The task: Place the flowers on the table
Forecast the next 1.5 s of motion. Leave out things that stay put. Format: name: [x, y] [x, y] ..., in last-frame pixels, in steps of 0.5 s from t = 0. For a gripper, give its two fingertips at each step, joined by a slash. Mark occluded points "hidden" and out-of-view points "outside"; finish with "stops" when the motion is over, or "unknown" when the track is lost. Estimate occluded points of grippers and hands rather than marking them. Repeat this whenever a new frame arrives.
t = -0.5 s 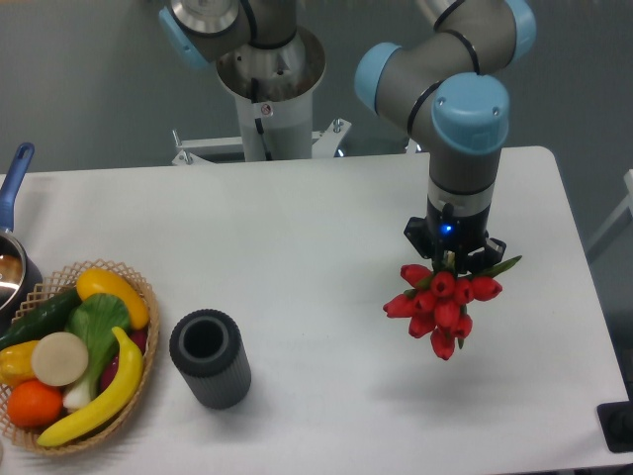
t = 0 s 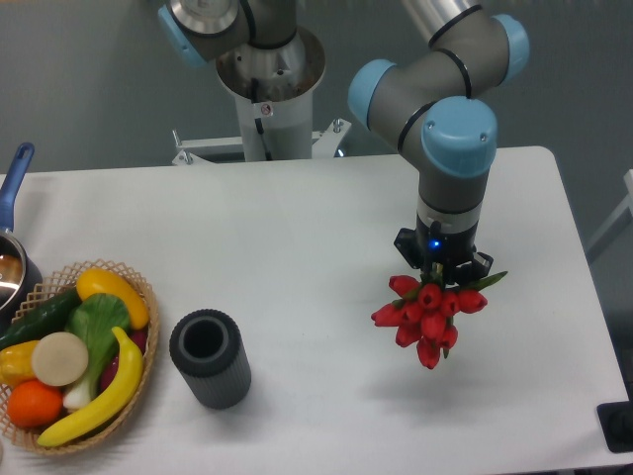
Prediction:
bunch of red tulips: [432, 315] [413, 322] [389, 337] [376, 345]
black robot gripper: [428, 281]/[445, 286] [410, 291]/[427, 296] [396, 290]/[441, 305] [389, 290]/[448, 310]

